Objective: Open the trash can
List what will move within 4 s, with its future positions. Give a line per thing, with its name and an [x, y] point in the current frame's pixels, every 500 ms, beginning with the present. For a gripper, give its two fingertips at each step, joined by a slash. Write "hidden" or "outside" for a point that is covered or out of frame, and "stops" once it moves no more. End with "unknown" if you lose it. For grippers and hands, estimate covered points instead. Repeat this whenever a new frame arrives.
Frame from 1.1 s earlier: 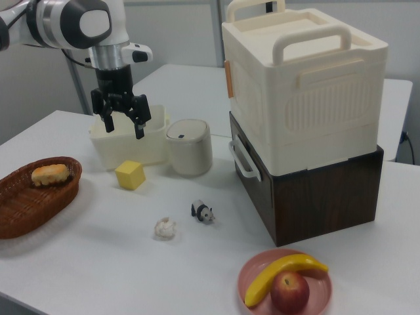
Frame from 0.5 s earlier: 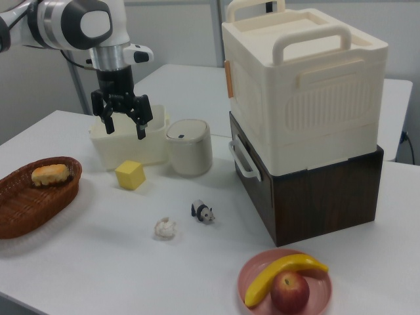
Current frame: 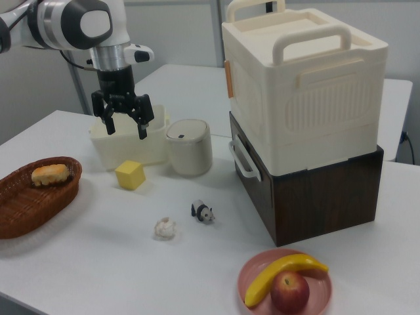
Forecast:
gripper: [143, 137]/[114, 133] [140, 138]/[115, 135] [140, 136]/[118, 133] [158, 108]/[155, 108] [185, 120]/[181, 120] [190, 129]/[186, 128] [188, 134]/[185, 134] [188, 124]/[184, 124] [168, 125]/[158, 124]

